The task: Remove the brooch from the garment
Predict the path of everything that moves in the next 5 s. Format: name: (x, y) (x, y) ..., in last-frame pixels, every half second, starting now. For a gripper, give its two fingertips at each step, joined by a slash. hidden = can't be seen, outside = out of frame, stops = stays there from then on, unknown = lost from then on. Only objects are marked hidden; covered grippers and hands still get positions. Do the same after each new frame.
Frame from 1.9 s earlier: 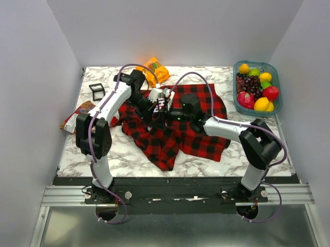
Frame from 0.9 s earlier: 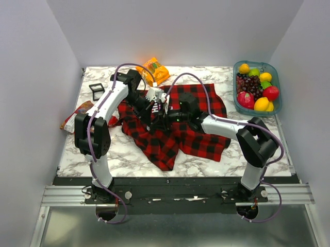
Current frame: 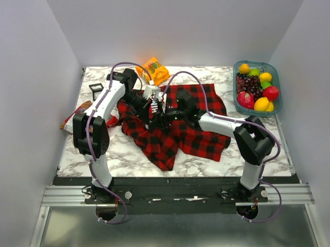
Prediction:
robot's right gripper: (148, 126)/(149, 123) (148, 126)/(148, 122) (149, 127)/(149, 123) (148, 128)/(149, 124) (148, 126)/(148, 124) (151, 126)/(152, 123) (150, 124)/(151, 122) (149, 123)/(150, 121) (150, 123)/(150, 121) (150, 122)/(150, 121) (161, 129)/(161, 123)

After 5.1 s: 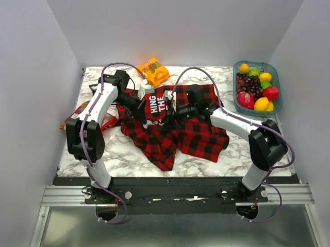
round silver brooch: (146, 125) (147, 121) (152, 112) (160, 108) (162, 112) (163, 110) (165, 108) (166, 108) (166, 107) hidden hidden
robot's left gripper: (147, 123)/(147, 123) (146, 122)/(146, 122) (151, 111)/(151, 111) (159, 107)/(159, 107) (160, 111)/(160, 111) (162, 108)/(162, 108) (163, 107)/(163, 107) (164, 107)/(164, 107) (164, 102)/(166, 105) (169, 103)/(170, 107) (169, 104)/(169, 106)
robot's right gripper: (161, 129)/(161, 123) (153, 125)/(154, 123) (167, 120)/(169, 114) (169, 106)/(170, 101) (167, 109)/(167, 106) (167, 111)/(167, 108) (167, 110)/(168, 109) stops

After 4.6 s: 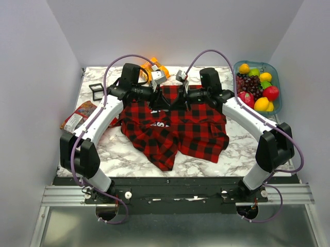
robot's left gripper: (169, 104)/(171, 107) (168, 104)/(169, 106) (168, 105)/(169, 108) (169, 106)/(169, 107) (169, 105)/(169, 107) (167, 104)/(167, 105) (162, 95)/(163, 100) (158, 98)/(161, 104) (167, 102)/(168, 105) (168, 105)/(168, 107) (168, 107)/(169, 108)

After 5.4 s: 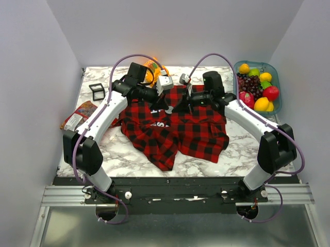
round silver brooch: (169, 110) (169, 110) (145, 107) hidden hidden hidden hidden hidden hidden hidden (99, 95)
red and black plaid shirt: (173, 123) (173, 123) (173, 123) (179, 126) stops
robot's left gripper: (169, 108)/(169, 108) (167, 109)/(167, 109) (144, 105)/(144, 105) (115, 99)/(115, 99) (99, 91)/(99, 91) (97, 90)/(97, 90) (97, 91)/(97, 91) (98, 92)/(98, 92) (97, 92)/(98, 93) (98, 93)/(100, 96) (111, 81)/(116, 84)
robot's right gripper: (172, 111)/(172, 111) (184, 118)/(185, 110) (206, 144)/(206, 138) (219, 146)/(220, 138) (211, 138)/(216, 124) (210, 140)/(215, 126) (209, 140)/(214, 127) (208, 139)/(213, 126) (207, 138)/(212, 125) (207, 137)/(211, 125) (205, 117)/(212, 103)

